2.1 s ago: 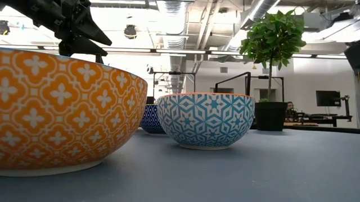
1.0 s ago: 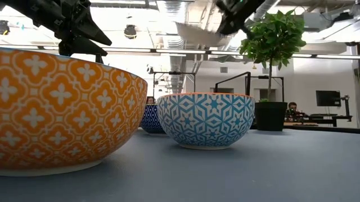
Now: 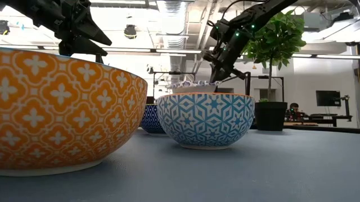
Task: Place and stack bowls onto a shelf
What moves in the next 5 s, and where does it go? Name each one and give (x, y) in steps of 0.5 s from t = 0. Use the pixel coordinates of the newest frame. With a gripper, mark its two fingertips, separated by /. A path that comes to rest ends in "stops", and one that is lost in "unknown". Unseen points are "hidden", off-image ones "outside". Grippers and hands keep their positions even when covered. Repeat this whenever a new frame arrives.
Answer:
white bowl with blue floral rim: (193, 91) (195, 95) (196, 99) (196, 99) hidden hidden hidden (196, 99) stops
dark blue patterned bowl: (161, 119) (161, 119) (161, 119) (161, 119) (161, 119) (161, 118) (160, 108) (153, 68) (148, 57) (138, 78) (144, 90)
robot's right gripper: (209, 86)/(210, 87) (208, 86)/(214, 89) (204, 59)/(212, 65) (195, 66)/(205, 71) (185, 103)/(197, 107) (183, 120)/(194, 123) (184, 116)/(185, 116) (168, 72)/(169, 73) (160, 58)/(161, 59) (146, 82)/(147, 83) (156, 90)/(157, 91)

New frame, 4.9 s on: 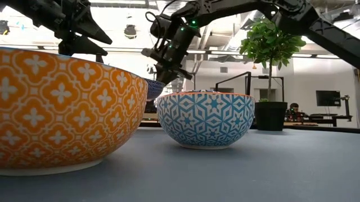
dark blue patterned bowl: (143, 89) (146, 95) (143, 102) stops
light blue star-patterned bowl: (205, 121) (205, 121) (205, 121) (205, 121) (205, 121) (205, 121) (205, 121) (205, 121) (203, 113) (179, 59) (159, 47)
robot's right gripper: (155, 90)/(156, 90) (159, 92)/(160, 92) (157, 103)/(158, 103) (149, 98)/(157, 101) (170, 49)/(177, 55) (216, 19)/(217, 32) (212, 89)/(215, 91) (212, 115)/(214, 115) (217, 139)/(218, 139) (193, 76)/(194, 77) (171, 48)/(172, 50)

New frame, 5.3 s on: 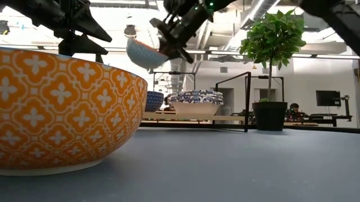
light blue star-patterned bowl: (146, 54) (141, 69) (144, 74) (145, 80) (146, 86) (147, 91) stops
robot's left gripper: (104, 58)/(108, 49) (103, 60)/(107, 50) (103, 60)/(107, 50) (103, 60)/(107, 50) (103, 60)/(108, 50) (103, 60)/(108, 50) (103, 60)/(107, 50) (82, 71)/(81, 55) (65, 90)/(66, 78) (48, 97)/(50, 86) (34, 97)/(36, 84)
robot's right gripper: (155, 64)/(156, 65) (148, 78)/(149, 78) (152, 81)/(153, 82) (152, 93)/(153, 94) (151, 92)/(157, 96) (151, 76)/(158, 81) (151, 71)/(155, 74) (181, 53)/(183, 56) (191, 40)/(192, 41) (163, 34)/(165, 37) (130, 59)/(137, 64)

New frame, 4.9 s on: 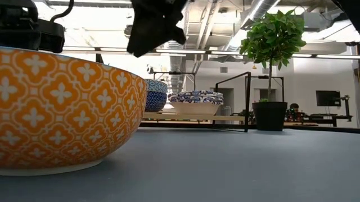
pink patterned bowl: hidden hidden hidden hidden hidden hidden hidden (127, 119) (157, 119) (169, 59) (170, 34)
robot's left gripper: (36, 97)/(38, 84) (39, 96)/(41, 83) (47, 106)/(49, 94) (79, 112)/(84, 100) (91, 113)/(97, 102) (99, 107)/(106, 96) (102, 105)/(109, 95) (103, 104)/(110, 94) (101, 104)/(107, 93) (91, 64)/(93, 43) (87, 55)/(88, 36)
robot's right gripper: (132, 52)/(138, 57) (121, 70)/(135, 79) (115, 73)/(130, 82) (125, 81)/(139, 88) (132, 94)/(146, 100) (129, 103)/(144, 110) (124, 123)/(139, 129) (136, 123)/(138, 124) (165, 117)/(167, 117) (184, 72)/(184, 72) (179, 42)/(179, 43)

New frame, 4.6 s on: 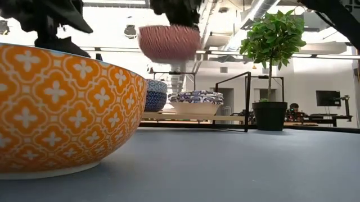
pink patterned bowl: (169, 44) (170, 32) (157, 46) (150, 60) (149, 66) (150, 69) (151, 70) (150, 73) (149, 76) (150, 76) (153, 77)
robot's left gripper: (90, 56)/(92, 35) (86, 57)/(88, 38) (83, 62)/(85, 45) (84, 64)/(86, 48) (84, 66)/(86, 51) (84, 65)/(87, 50) (85, 65)/(88, 50) stops
robot's right gripper: (178, 58)/(178, 58) (176, 44)/(176, 45) (160, 59)/(160, 60) (155, 71)/(156, 72) (154, 80)/(155, 81) (155, 80)/(156, 81) (156, 82)/(157, 83) (156, 82)/(157, 82) (153, 90)/(153, 91) (156, 88)/(157, 89) (159, 87)/(160, 88)

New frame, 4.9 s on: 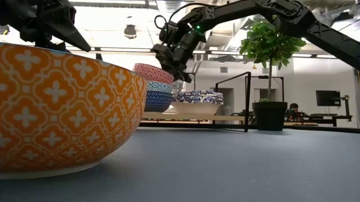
pink patterned bowl: (153, 77) (153, 79) (154, 81) (154, 83) stops
robot's left gripper: (86, 64)/(90, 50) (86, 65)/(89, 50) (86, 65)/(89, 50) (86, 65)/(90, 50) (86, 65)/(90, 50) (113, 26)/(116, 14) (132, 32)/(132, 32) (139, 71)/(139, 71) (131, 77)/(131, 77) (134, 85)/(134, 85) (138, 78)/(138, 78)
robot's right gripper: (159, 87)/(160, 88) (158, 86)/(160, 88) (153, 83)/(158, 87) (152, 72)/(156, 77) (150, 69)/(153, 73) (168, 38)/(171, 44) (190, 28)/(193, 32) (197, 33)/(198, 35) stops

